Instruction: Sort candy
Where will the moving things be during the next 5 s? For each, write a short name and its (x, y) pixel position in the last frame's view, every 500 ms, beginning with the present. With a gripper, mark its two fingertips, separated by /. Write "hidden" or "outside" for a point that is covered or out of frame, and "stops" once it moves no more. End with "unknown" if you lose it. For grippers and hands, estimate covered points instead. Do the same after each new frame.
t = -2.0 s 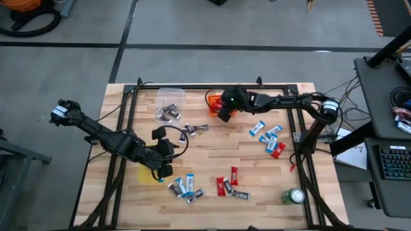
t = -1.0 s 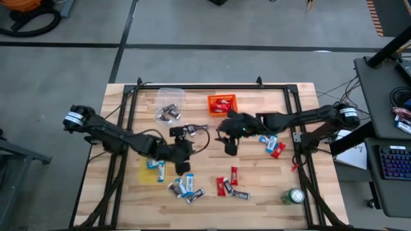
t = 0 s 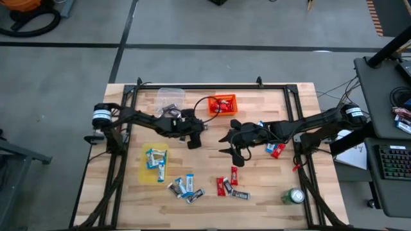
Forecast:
dark brown candy bar: (201, 128) (202, 129) (204, 130) (192, 142) (179, 155) (166, 167) hidden hidden hidden (169, 103) hidden
robot's left gripper: (200, 123)/(201, 131) (199, 126)/(200, 131) (203, 131)/(203, 131) (201, 139)/(201, 140) (184, 156)/(184, 156) (164, 166)/(164, 166) (165, 130)/(165, 130) (171, 107)/(171, 107) (167, 97)/(168, 99) (172, 106)/(174, 109) (182, 131)/(182, 134)
robot's right gripper: (219, 151)/(219, 143) (219, 151)/(219, 143) (219, 151)/(219, 143) (219, 152)/(220, 145) (221, 152)/(222, 145) (218, 154)/(219, 147) (217, 154)/(219, 147) (216, 154)/(217, 147) (216, 154)/(217, 147) (217, 149)/(220, 144) (248, 134)/(254, 130)

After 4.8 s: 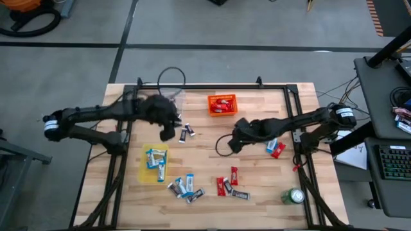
blue and white candy bar: hidden hidden hidden hidden hidden (234, 139) (233, 139) (231, 138) (229, 138) (215, 150) (207, 158)
robot's left gripper: (181, 122)/(182, 125) (181, 142)/(181, 145) (181, 149)/(181, 153) (183, 152)/(184, 155) (184, 152)/(185, 156) (185, 152)/(185, 156) (186, 153)/(187, 156) (187, 153)/(187, 156) (189, 154)/(189, 157) (194, 153)/(194, 160) (200, 155)/(201, 165)
robot's right gripper: (236, 139)/(241, 135) (254, 130)/(259, 127) (254, 131)/(254, 130) (253, 131)/(253, 131) (231, 141)/(231, 141) (233, 140)/(233, 138) (234, 139)/(234, 132) (236, 144)/(236, 137) (232, 141)/(232, 141) (215, 154)/(215, 154) (205, 158)/(205, 158)

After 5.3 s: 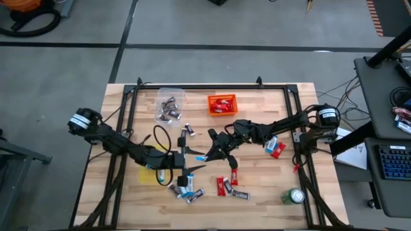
blue and white candy bar: (204, 158) (194, 158) (180, 158) (158, 163) hidden hidden (157, 172) stops
dark brown candy bar: (190, 130) (190, 130) (190, 130) (190, 130) (190, 130) (190, 130) (190, 130) (190, 130) hidden hidden (204, 165)
robot's left gripper: (205, 156)/(205, 166) (204, 157)/(204, 158) (181, 158)/(181, 159) (153, 161)/(153, 161) (153, 157)/(156, 162) (169, 144)/(171, 149) (165, 137)/(167, 142) (163, 136)/(165, 140) (174, 149)/(175, 154) (184, 161)/(184, 165) (193, 158)/(190, 170)
robot's right gripper: (204, 159)/(204, 159) (204, 158)/(203, 156) (204, 155)/(202, 148) (204, 154)/(202, 148) (208, 155)/(209, 150) (203, 133)/(207, 128) (191, 133)/(195, 129) (190, 133)/(193, 129) (193, 134)/(193, 133) (203, 155)/(203, 154) (204, 166)/(204, 166)

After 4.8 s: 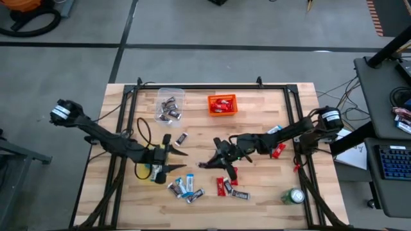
dark brown candy bar: (205, 165) (203, 166) (203, 162) (202, 157) hidden hidden hidden (173, 103) stops
robot's left gripper: (187, 157)/(186, 166) (202, 158)/(200, 171) (204, 164)/(203, 171) (204, 156)/(204, 157) (170, 110)/(171, 110) (166, 98)/(169, 100) (176, 108)/(179, 114) (186, 135)/(187, 143) (187, 136)/(189, 143) (184, 137)/(186, 144) (185, 142)/(187, 149)
robot's right gripper: (205, 166)/(205, 166) (204, 167)/(204, 166) (204, 168)/(204, 168) (203, 163)/(202, 160) (209, 145)/(211, 141) (209, 146)/(211, 141) (215, 146)/(217, 142) (254, 142)/(257, 138) (262, 144)/(265, 140) (261, 142)/(263, 138) (255, 138)/(255, 138)

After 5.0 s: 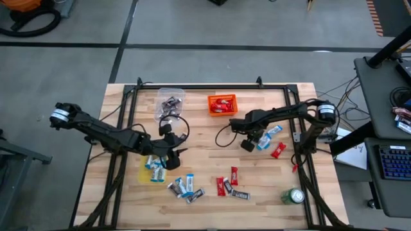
blue and white candy bar: (262, 142) hidden (232, 139) (233, 139) (232, 139) (231, 140) (229, 140) (225, 143) (220, 151) (214, 155) (195, 154)
robot's left gripper: (185, 142)/(187, 149) (189, 148)/(190, 155) (195, 154)/(196, 161) (195, 158)/(195, 166) (196, 158)/(196, 166) (196, 158)/(196, 166) (196, 158)/(196, 166) (201, 155)/(201, 164) (211, 151)/(212, 161) (219, 152)/(220, 160) (218, 157)/(218, 158)
robot's right gripper: (255, 138)/(255, 138) (234, 136)/(234, 136) (228, 136)/(228, 136) (234, 141)/(234, 141) (233, 145)/(236, 139) (234, 145)/(236, 142) (233, 142)/(233, 141) (228, 145)/(228, 144) (225, 154)/(225, 153) (222, 158)/(222, 157) (221, 158)/(221, 156)

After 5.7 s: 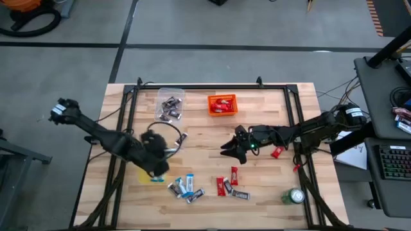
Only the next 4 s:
dark brown candy bar: (181, 139) (181, 139) (181, 139) (181, 139) (181, 139) (181, 139) (184, 141) (187, 142) (172, 105)
blue and white candy bar: (168, 151) hidden hidden hidden (152, 163) stops
robot's left gripper: (170, 152)/(170, 152) (145, 155)/(145, 156) (147, 154)/(150, 160) (179, 147)/(182, 154) (181, 135)/(185, 142) (182, 136)/(186, 142) (184, 139)/(186, 141) (191, 139)/(191, 139) (169, 101)/(170, 101)
robot's right gripper: (220, 153)/(221, 148) (220, 153)/(220, 148) (218, 150)/(219, 144) (217, 145)/(219, 138) stops

